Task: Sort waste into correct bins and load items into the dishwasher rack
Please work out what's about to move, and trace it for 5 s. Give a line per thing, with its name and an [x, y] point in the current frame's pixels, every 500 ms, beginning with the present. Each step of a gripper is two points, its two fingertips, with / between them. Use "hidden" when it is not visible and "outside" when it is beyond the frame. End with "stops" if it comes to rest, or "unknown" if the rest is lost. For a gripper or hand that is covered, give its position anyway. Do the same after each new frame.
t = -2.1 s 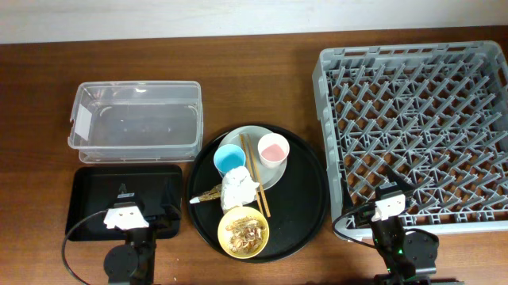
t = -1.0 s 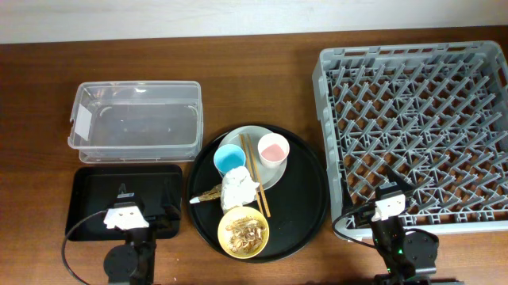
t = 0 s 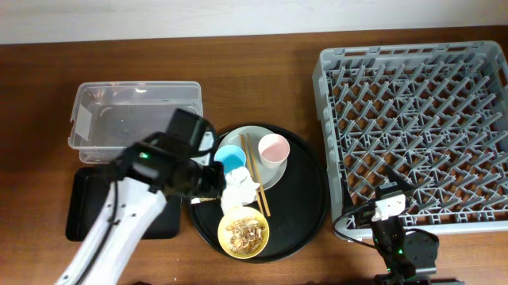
crumpled white napkin: [239, 188] [239, 188] hidden hidden hidden [157, 123] stops
gold wrapper: [223, 191] hidden hidden hidden [223, 191] [223, 191] [223, 191] [223, 191] [223, 191] [224, 175] [227, 136]
robot's left gripper: [206, 184]/[223, 184] [217, 192]/[250, 194] [233, 192]/[243, 193] [233, 181]/[233, 181] [152, 116]/[152, 116] [136, 124]/[163, 110] [179, 189]/[179, 189] [201, 182]/[227, 193] [212, 193]/[226, 205] [212, 193]/[224, 203] [218, 159]/[218, 159]

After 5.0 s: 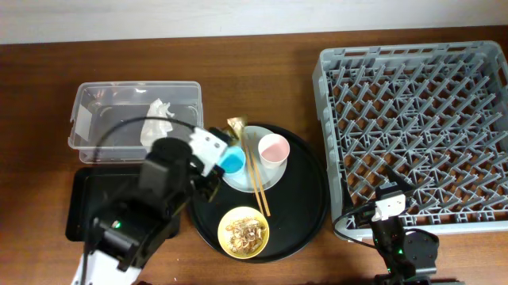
gold wrapper: [227, 136] [182, 112] [182, 121] stops
yellow bowl: [243, 232] [243, 232] [243, 232] [238, 227] [229, 219] [227, 218] [224, 220] [185, 206] [128, 180] [107, 173] [150, 186]
food scraps: [245, 235] [245, 235] [245, 235] [240, 230] [230, 222] hidden hidden hidden [132, 195] [122, 214] [122, 214]
robot's left gripper: [218, 159]/[218, 159] [165, 112]/[178, 115] [222, 202]/[239, 206] [217, 234]/[225, 236] [188, 208]/[212, 209] [244, 226]/[254, 230] [241, 235]/[249, 238] [217, 200]/[217, 200] [150, 166]/[150, 166] [104, 175]/[104, 175] [134, 171]/[134, 171]

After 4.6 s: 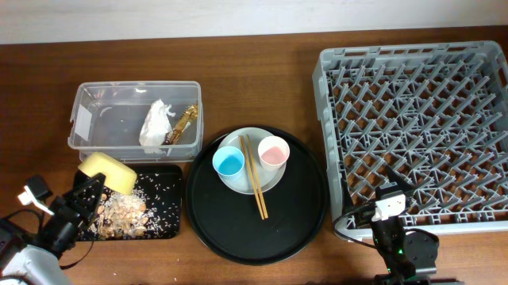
yellow bowl: [108, 173] [165, 191] [222, 208] [240, 214] stops
blue cup: [229, 162] hidden hidden hidden [229, 159] [232, 151] [269, 171] [290, 142] [343, 85] [347, 106] [347, 108]
robot's left gripper: [103, 174]/[103, 174] [195, 175]/[195, 175] [241, 217]/[255, 220] [207, 166]/[220, 164] [206, 139]/[206, 139] [216, 139]/[216, 140] [259, 163]/[259, 163] [230, 145]/[243, 147] [188, 148]/[227, 147] [188, 148]/[226, 147] [189, 142]/[227, 141]
robot's right gripper: [343, 179]/[384, 167] [343, 179]/[384, 167] [343, 179]/[384, 167] [343, 179]/[384, 167] [343, 179]/[384, 167] [317, 207]/[320, 165] [283, 207]/[276, 169] [272, 163]/[279, 149] [348, 96]/[371, 95] [337, 108]/[368, 105] [336, 104]/[375, 101]

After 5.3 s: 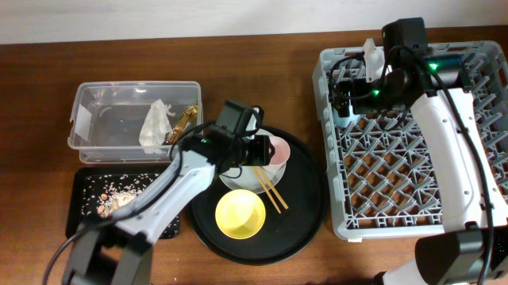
pink cup: [273, 153] [272, 133] [245, 137] [253, 115] [326, 146] [359, 163] [354, 163] stops
wooden chopstick: [263, 173] [266, 173] [266, 173] [266, 173] [266, 173] [266, 173] [266, 173] [266, 173] [266, 173] [267, 173] [288, 164]
wooden chopstick: [258, 176] [261, 176] [261, 177] [261, 177] [261, 177] [261, 177] [261, 177] [262, 176] [264, 176] [263, 178] [255, 196]
robot's left gripper: [259, 149]/[274, 149] [263, 142]/[263, 142] [227, 130]/[227, 130] [233, 139]/[234, 140] [181, 150]/[211, 141] [181, 151]/[211, 141] [176, 153]/[208, 143] [150, 155]/[187, 143] stops
robot's right gripper: [336, 104]/[375, 101] [336, 104]/[375, 101] [256, 154]/[252, 135] [260, 125]/[258, 113] [358, 146]/[380, 147] [354, 157]/[379, 158] [302, 161]/[328, 156] [260, 176]/[268, 170] [262, 176]/[270, 170] [269, 180]/[278, 173] [273, 179]/[274, 179]

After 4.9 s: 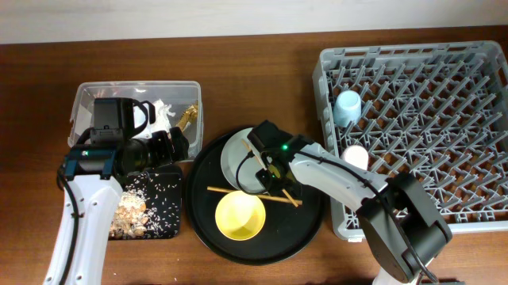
yellow bowl: [240, 215] [240, 215] [240, 215] [240, 215] [240, 215] [240, 215] [240, 215] [240, 215] [236, 215] [231, 215] [227, 215]
wooden chopstick: [271, 173] [398, 104] [378, 127] [378, 127] [381, 125] [385, 117] [368, 125] stops
robot's right gripper: [274, 181]/[274, 181] [394, 111]/[394, 111] [342, 129]/[359, 130] [365, 100]/[383, 102] [378, 110]/[386, 111] [390, 92]/[391, 92] [327, 119]/[353, 122] [286, 215]/[286, 215] [251, 223]/[255, 218] [280, 213]/[298, 190] [280, 207]/[284, 203]

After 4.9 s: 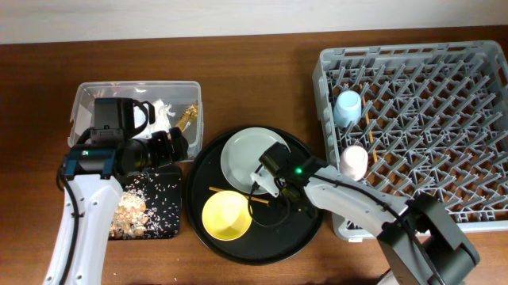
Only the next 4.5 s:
yellow bowl: [227, 215] [225, 213] [225, 212] [225, 212] [225, 212] [225, 212] [220, 208] [239, 172] [389, 69] [393, 89]
wooden chopstick: [255, 199] [258, 189] hidden [389, 101] [379, 115] stops
robot's left gripper: [150, 155]/[187, 144] [150, 155]/[187, 144] [150, 155]/[187, 144] [150, 155]/[187, 144] [150, 155]/[187, 144] [70, 161]/[115, 147] [52, 163]/[98, 148] stops
robot's right gripper: [280, 206]/[283, 202] [285, 209]/[285, 209] [295, 150]/[295, 150] [395, 126]/[396, 126] [297, 155]/[315, 154] [202, 230]/[216, 207] [204, 236]/[208, 229] [224, 166]/[224, 166] [393, 73]/[393, 72] [399, 71]/[399, 71]

